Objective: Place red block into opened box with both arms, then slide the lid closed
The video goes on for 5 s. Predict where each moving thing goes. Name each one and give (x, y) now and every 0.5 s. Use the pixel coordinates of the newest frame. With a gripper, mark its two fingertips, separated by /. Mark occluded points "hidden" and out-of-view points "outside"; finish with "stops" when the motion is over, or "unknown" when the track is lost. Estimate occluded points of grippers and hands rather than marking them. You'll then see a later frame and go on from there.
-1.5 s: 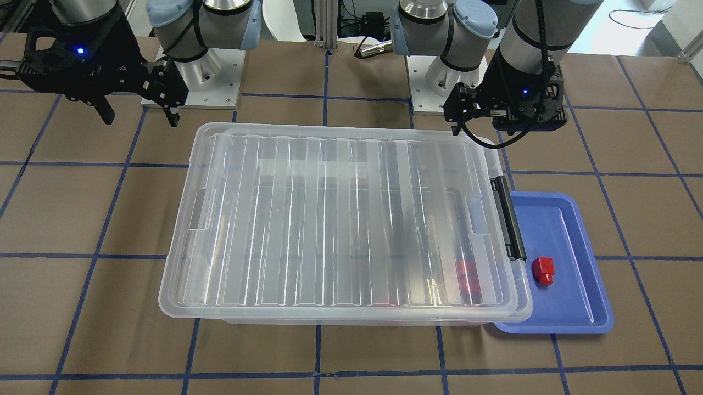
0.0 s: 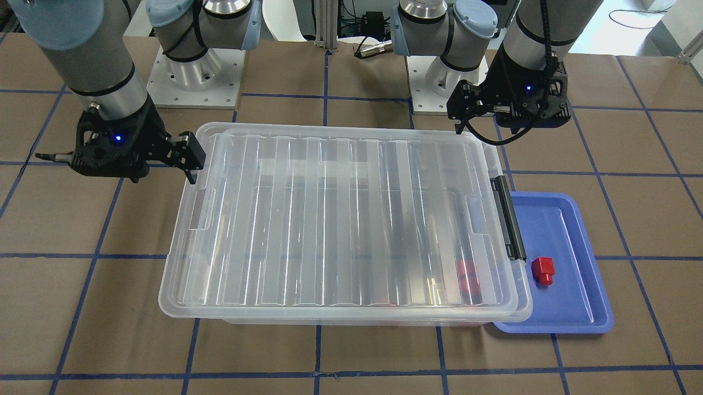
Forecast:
clear plastic lid: (339, 221) (339, 221) (338, 221) (317, 221) (284, 219) (251, 217) (228, 215) (218, 214) (210, 213) stops
red block: (543, 271) (543, 271) (543, 271) (543, 271) (543, 271) (543, 271) (543, 271) (547, 272) (552, 273) (567, 271) (572, 239)
robot's left gripper: (509, 132)/(459, 132) (551, 147)/(503, 150) (600, 178)/(552, 174) (615, 216)/(570, 210) (600, 249)/(559, 244) (581, 264)/(543, 258) (569, 269)/(533, 263) (564, 269)/(529, 263) (555, 269)/(536, 266) (573, 272)/(559, 269) (617, 234)/(599, 232)
robot's right gripper: (192, 178)/(140, 177) (202, 201)/(153, 200) (199, 204)/(151, 204) (171, 207)/(122, 207) (138, 208)/(87, 207) (108, 205)/(56, 202) (84, 202)/(31, 199) (66, 197)/(12, 194) (62, 196)/(8, 192) (60, 195)/(5, 191) (48, 155)/outside

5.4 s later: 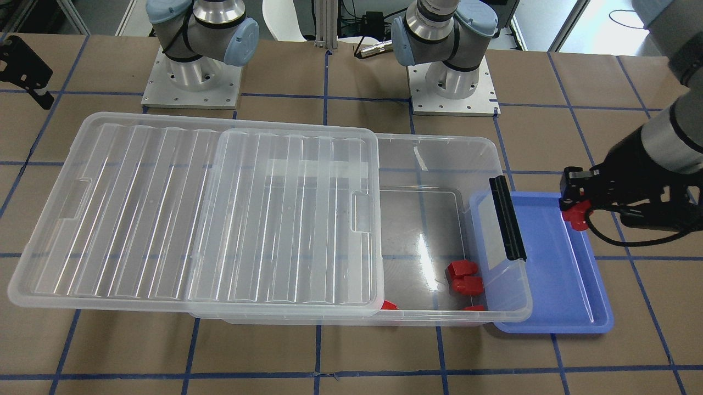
red block: (576, 215) (532, 221) (488, 227) (444, 234) (438, 240) (433, 246) (428, 251) stops
robot's left gripper: (580, 208)/(561, 207) (491, 206)/(472, 205) (462, 216)/(445, 214) (449, 231)/(433, 230) (440, 243)/(426, 241) (437, 247)/(423, 246) (436, 248)/(420, 247) (454, 252)/(415, 248) (473, 244)/(429, 240) (494, 206)/(444, 202) (506, 156)/(452, 152)
robot's right gripper: (48, 106)/outside (83, 99)/(21, 97) (162, 118)/(103, 113) (169, 126)/(111, 119) (169, 126)/(110, 120) (168, 126)/(109, 119) (167, 126)/(108, 119) (167, 125)/(108, 119) (168, 124)/(109, 118) (165, 125)/(106, 119) (103, 125)/(38, 124)

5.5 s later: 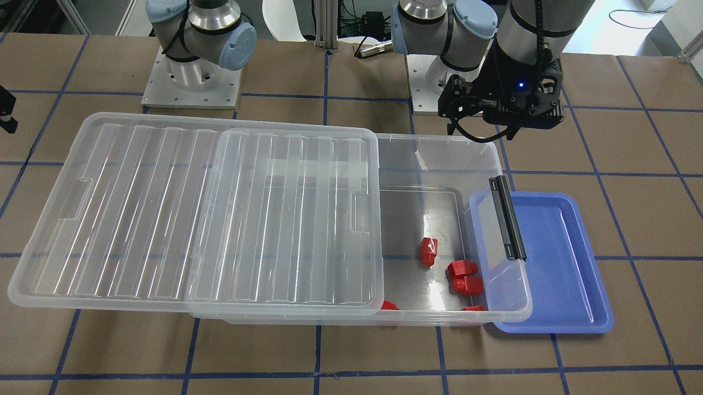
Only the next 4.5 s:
clear plastic lid: (205, 213) (205, 213) (207, 213) (225, 215) (260, 218) (299, 219) (338, 220) stops
robot's right gripper: (15, 129)/outside (38, 170)/outside (54, 178)/(3, 180) (72, 182)/(24, 183) (108, 190)/(61, 189) (147, 201)/(100, 197) (177, 204)/(130, 199) (174, 205)/(125, 201) (169, 162)/(114, 157) (188, 127)/(132, 122)

